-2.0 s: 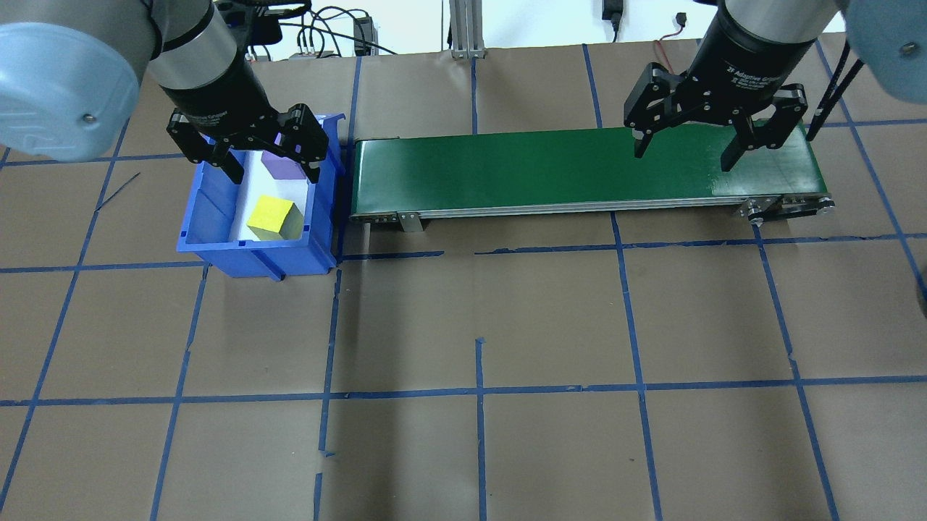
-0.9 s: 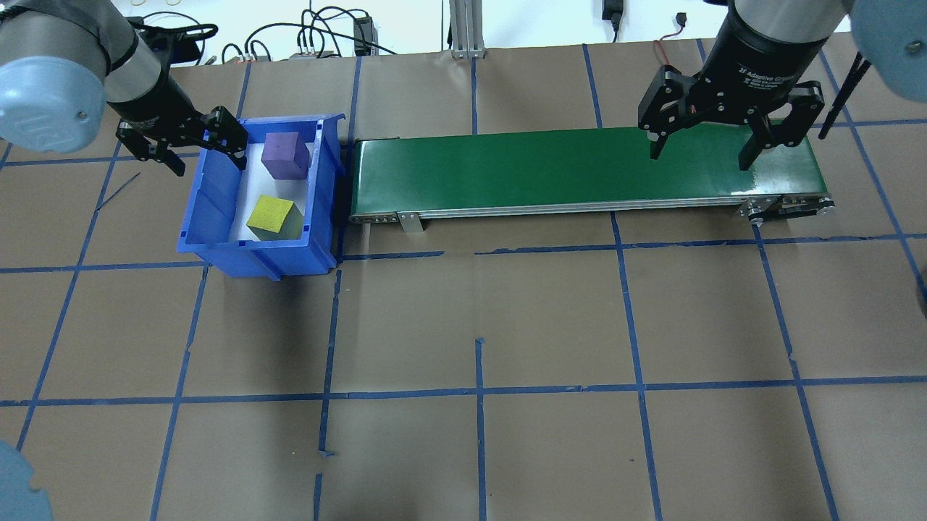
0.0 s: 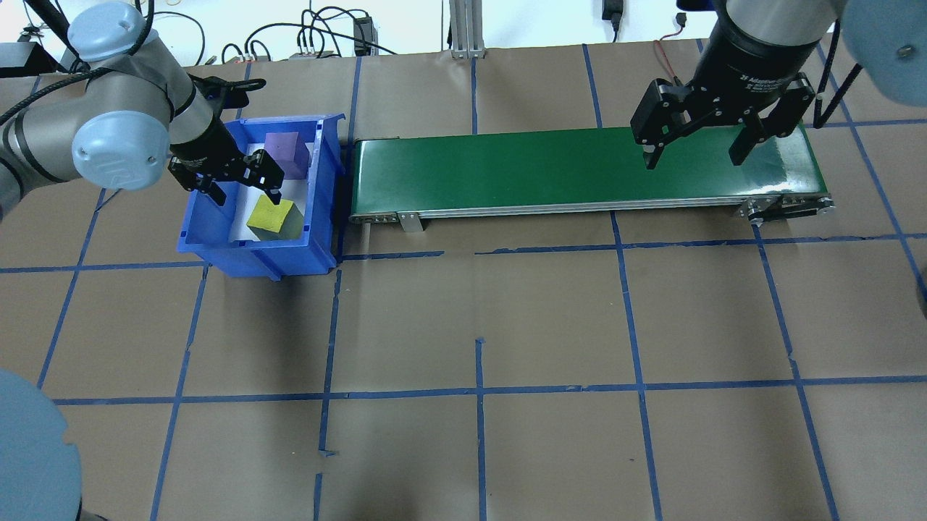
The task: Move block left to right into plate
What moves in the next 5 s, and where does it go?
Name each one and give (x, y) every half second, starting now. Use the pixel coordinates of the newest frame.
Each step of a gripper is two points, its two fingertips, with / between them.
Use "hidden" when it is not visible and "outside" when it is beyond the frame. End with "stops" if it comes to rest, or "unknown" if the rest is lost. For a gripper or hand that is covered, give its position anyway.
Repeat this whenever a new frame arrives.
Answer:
yellow cube: (275, 219) (275, 219) (272, 221) (259, 172) (293, 106) (366, 138) (385, 154) (402, 160) (421, 158) (440, 156) (458, 155)
robot's left gripper: (224, 201)/(276, 200) (242, 219)/(290, 223) (268, 229)/(284, 231) (251, 179)/(268, 182) (284, 106)/(304, 110) (361, 137)/(379, 138) (361, 150)/(411, 154) (358, 144)/(409, 147) (291, 106)/(348, 108) (236, 104)/(292, 103) (243, 123)/(295, 122)

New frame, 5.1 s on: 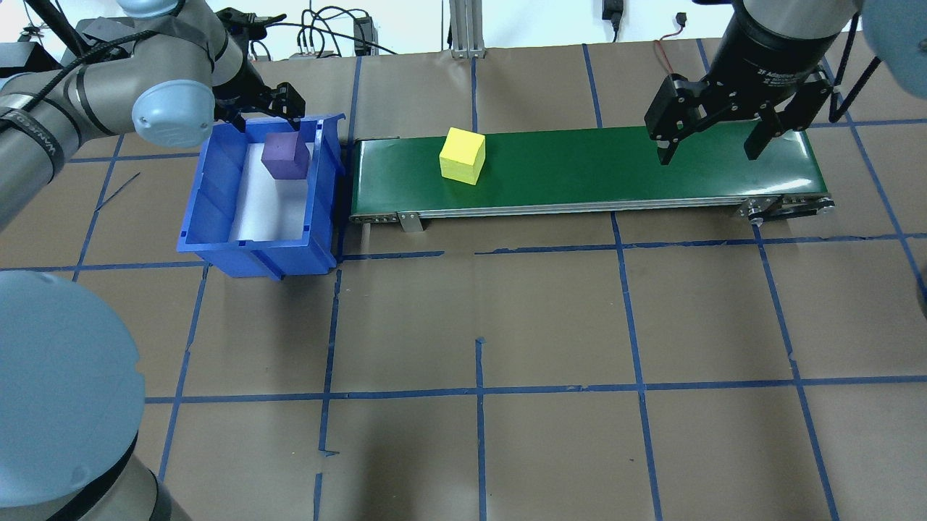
yellow cube: (462, 155) (481, 155) (500, 153) (517, 153) (536, 152) (556, 152) (576, 150) (596, 149) (615, 149) (637, 148) (657, 146)
purple cube: (285, 155) (285, 155) (285, 155) (270, 120) (306, 109) (360, 137) (383, 171) (405, 169) (424, 168) (444, 167) (464, 166)
robot's left gripper: (246, 128)/(297, 126) (257, 144)/(305, 142) (281, 157)/(298, 157) (260, 120)/(274, 119) (302, 89)/(316, 88) (366, 148)/(380, 147) (357, 166)/(407, 165) (326, 131)/(382, 131) (244, 122)/(314, 125) (223, 158)/(297, 160) (220, 165)/(295, 167)
robot's right gripper: (663, 159)/(745, 155) (663, 159)/(745, 155) (663, 160)/(744, 155) (674, 147)/(755, 146) (744, 126)/(824, 135) (783, 112)/(854, 124) (787, 115)/(848, 128) (765, 123)/(820, 137) (752, 124)/(804, 135) (733, 116)/(779, 136) (722, 105)/(764, 131)

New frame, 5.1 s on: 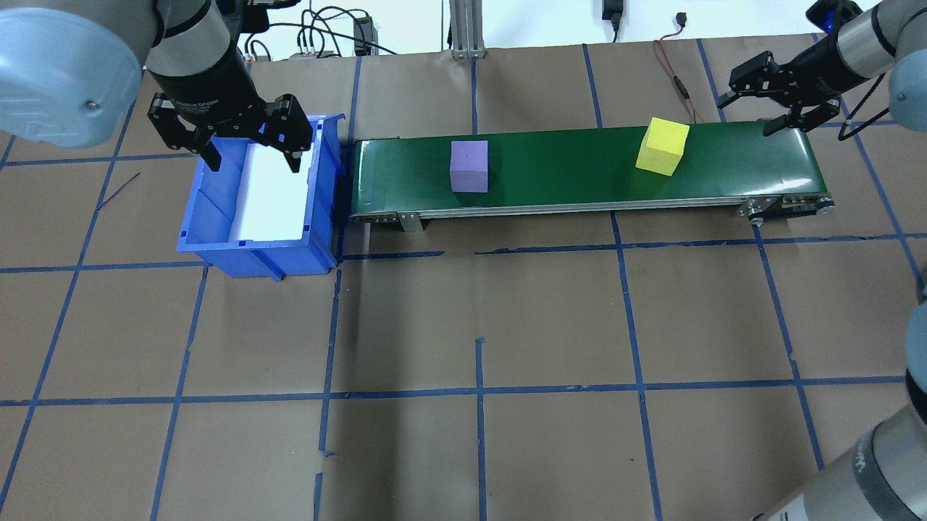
yellow cube: (662, 146) (683, 145) (704, 145) (725, 146) (736, 147) (838, 155) hidden hidden hidden hidden hidden
purple cube: (468, 166) (488, 165) (510, 164) (530, 162) (550, 162) (570, 161) (590, 160) (611, 159) (631, 158) (651, 156) (671, 156)
robot's right gripper: (718, 105)/(761, 131) (699, 110)/(742, 136) (696, 123)/(740, 146) (702, 135)/(742, 154) (724, 149)/(736, 153) (823, 149)/(838, 151) outside outside outside outside outside

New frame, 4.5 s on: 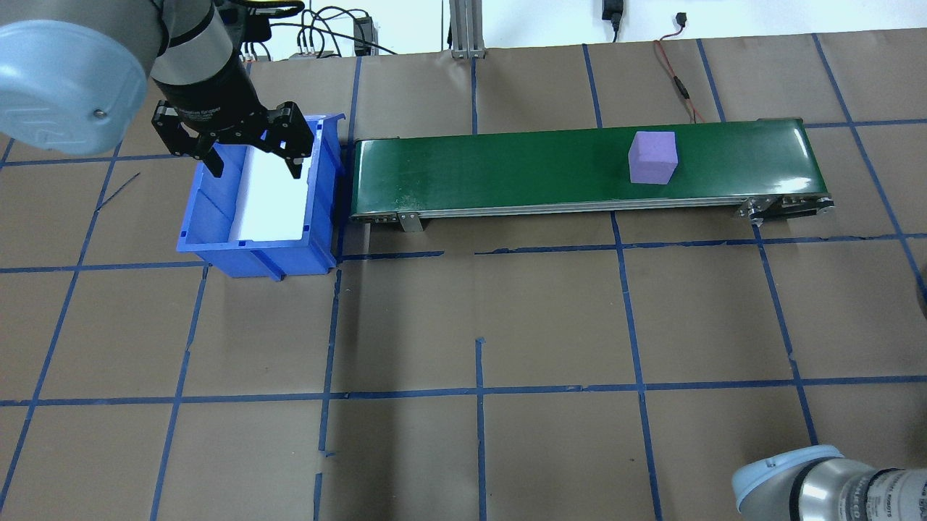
purple cube: (653, 156) (672, 156) (693, 156) (713, 155) (732, 153) (752, 153) (774, 152) (855, 165) hidden hidden hidden
robot's right gripper: outside outside outside (842, 147)/(902, 160) (770, 122)/(823, 139) (741, 132)/(788, 151) (753, 150)/(771, 155) (828, 155)/(846, 157) outside outside outside

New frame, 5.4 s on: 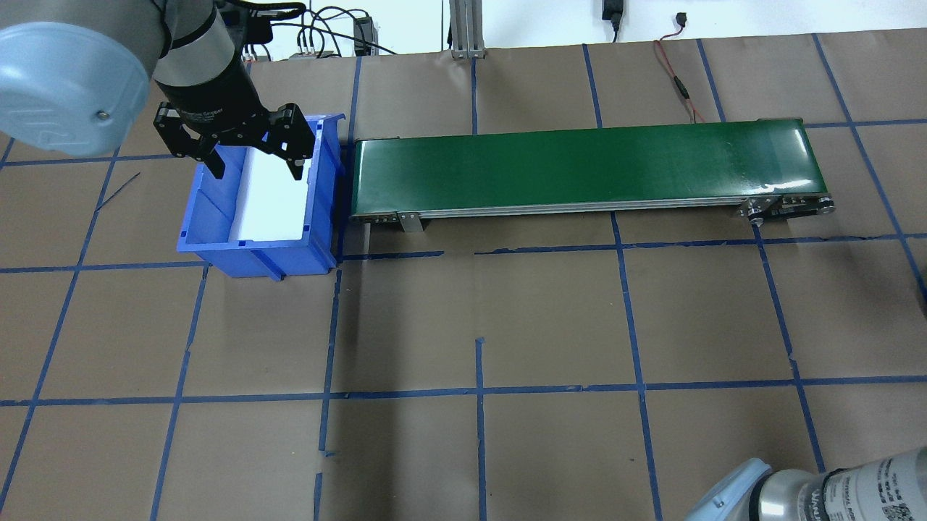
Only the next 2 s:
robot's right gripper: outside (899, 224)/outside (761, 172)/(839, 172) (656, 176)/(740, 173) (662, 163)/(747, 165)

